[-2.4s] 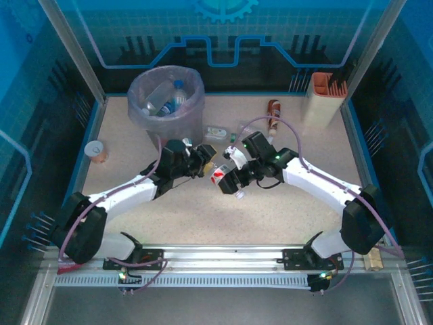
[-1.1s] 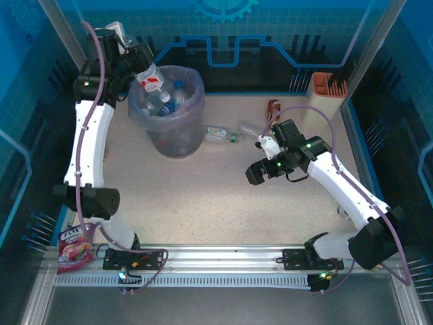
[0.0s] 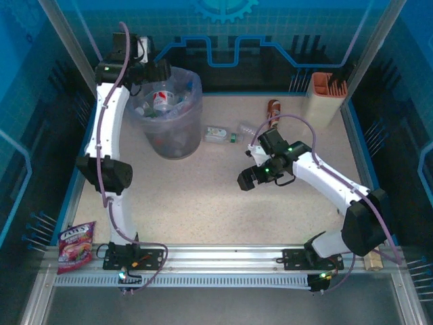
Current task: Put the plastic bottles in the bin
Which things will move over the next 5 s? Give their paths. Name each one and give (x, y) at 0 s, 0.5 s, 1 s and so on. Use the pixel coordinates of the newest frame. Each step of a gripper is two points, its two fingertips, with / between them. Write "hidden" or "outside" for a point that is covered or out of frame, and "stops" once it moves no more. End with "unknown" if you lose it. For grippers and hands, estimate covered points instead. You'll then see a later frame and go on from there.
brown coffee bottle: (273, 116) (273, 116) (273, 116) (273, 116) (273, 116) (272, 109) (271, 103) (270, 97) (237, 115) (225, 121) (221, 120)
robot's left gripper: (143, 73)/(165, 71) (159, 74)/(168, 72) (163, 82)/(176, 80) (144, 66)/(169, 62) (157, 106)/(177, 100) (156, 109)/(175, 101) (162, 110)/(180, 100) (180, 110)/(195, 100) (204, 115)/(218, 106) (219, 124)/(233, 115) (220, 117)/(229, 112)
robot's right gripper: (243, 185)/(262, 177) (241, 176)/(261, 170) (264, 135)/(286, 141) (265, 121)/(284, 126) (266, 125)/(280, 130) (270, 124)/(278, 126) (272, 122)/(279, 123) (263, 109)/(270, 110) (229, 131)/(233, 130) (219, 138)/(222, 137) (216, 137)/(222, 135)

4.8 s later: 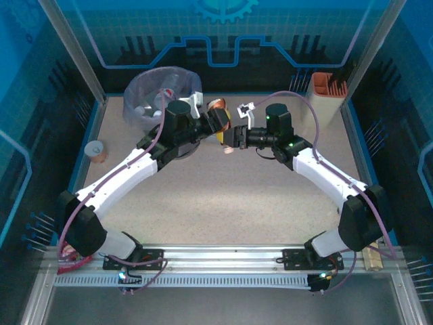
brown coffee bottle: (221, 123) (222, 116) (174, 76) (147, 60) (150, 77) (154, 83) (157, 87) stops
robot's left gripper: (219, 121)/(228, 115) (220, 113)/(229, 108) (157, 56)/(168, 49) (136, 72)/(148, 67) (142, 81)/(160, 78) (142, 82)/(165, 77) (138, 73)/(162, 67) (157, 83)/(179, 78) (150, 74)/(175, 70) (161, 99)/(179, 97) (161, 98)/(183, 95)
robot's right gripper: (218, 137)/(221, 136) (226, 136)/(235, 133) (247, 144)/(261, 144) (256, 157)/(271, 160) (257, 163)/(272, 167) (257, 160)/(272, 165) (260, 140)/(274, 152) (267, 138)/(276, 156) (260, 132)/(264, 151) (259, 128)/(260, 147) (260, 128)/(260, 146)

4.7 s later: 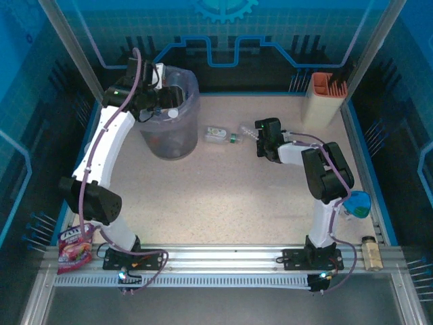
clear unlabelled bottle with white cap: (255, 135) (257, 134) (258, 133) (259, 132) (258, 131) (258, 130) (260, 127) (264, 122) (269, 117) (262, 121) (256, 125)
robot's left gripper: (164, 100)/(179, 98) (157, 90)/(183, 87) (149, 102)/(175, 98) (153, 119)/(177, 113) (148, 121)/(172, 113) (146, 122)/(171, 114) (141, 121)/(166, 112) (144, 122)/(169, 113) (184, 130)/(208, 130) (229, 137)/(248, 140) (248, 138)/(261, 140)
robot's right gripper: (259, 126)/(260, 146) (260, 130)/(261, 144) (273, 123)/(274, 131) (270, 115)/(275, 136) (265, 117)/(268, 138) (263, 121)/(265, 140) (264, 125)/(265, 137) (276, 118)/(278, 128) (273, 112)/(278, 119) (265, 124)/(269, 126) (257, 123)/(260, 125)

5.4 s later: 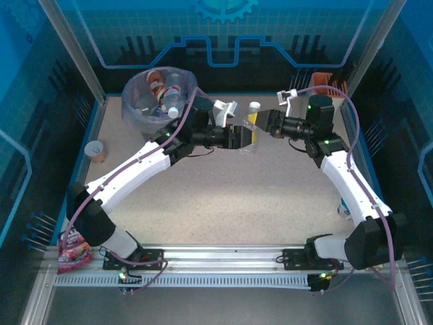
clear unlabelled bottle with white cap: (250, 128) (186, 82) (145, 64) (141, 86) (144, 93) (144, 93) (141, 95) (140, 95) (139, 96) stops
robot's left gripper: (248, 138)/(255, 138) (211, 102)/(220, 100) (140, 81)/(151, 77) (129, 98)/(153, 92) (164, 90)/(180, 90) (164, 91)/(175, 91) (156, 83)/(179, 83) (131, 95)/(152, 92) (136, 98)/(150, 95) (130, 99)/(148, 95) (125, 86)/(146, 83)
robot's right gripper: (250, 119)/(254, 122) (267, 111)/(278, 117) (269, 137)/(285, 143) (268, 141)/(284, 147) (267, 143)/(283, 148) (260, 145)/(277, 151) (238, 137)/(253, 151) (235, 132)/(242, 149) (233, 128)/(237, 145) (233, 128)/(236, 142) (237, 131)/(238, 139)

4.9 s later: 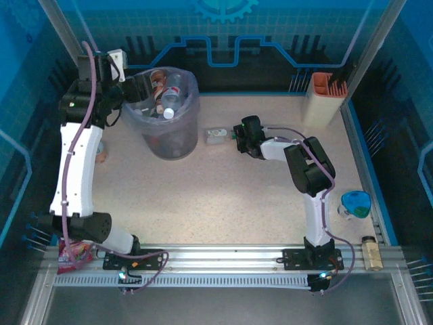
clear bottle with green neck band: (222, 136) (229, 134) (235, 127) (236, 124) (235, 123) (220, 107) (169, 86) (145, 86) (151, 96) (153, 98) (155, 99)
robot's left gripper: (126, 87)/(146, 84) (133, 92)/(154, 89) (181, 105)/(202, 108) (211, 123)/(232, 125) (226, 129)/(241, 129) (224, 123)/(236, 123) (145, 82)/(159, 78) (132, 93)/(152, 89) (139, 85)/(153, 83) (147, 96)/(161, 95) (130, 85)/(159, 83)
robot's right gripper: (236, 131)/(238, 140) (242, 129)/(244, 134) (251, 117)/(253, 122) (248, 110)/(250, 112) (246, 108)/(248, 111) (250, 99)/(256, 109) (271, 115)/(277, 128) (270, 119)/(276, 131) (270, 121)/(276, 133) (270, 123)/(276, 135) (273, 113)/(288, 122)

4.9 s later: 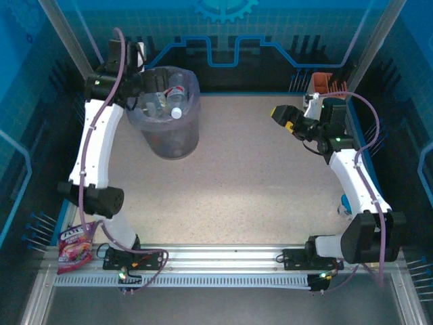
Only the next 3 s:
robot's left gripper: (133, 81)/(161, 79) (119, 142)/(147, 138) (125, 167)/(150, 162) (127, 158)/(151, 153) (134, 155)/(157, 151) stops
robot's right gripper: (272, 113)/(283, 123) (285, 137)/(308, 139) (290, 161)/(314, 161) (287, 153)/(310, 153) (282, 153)/(305, 151) stops

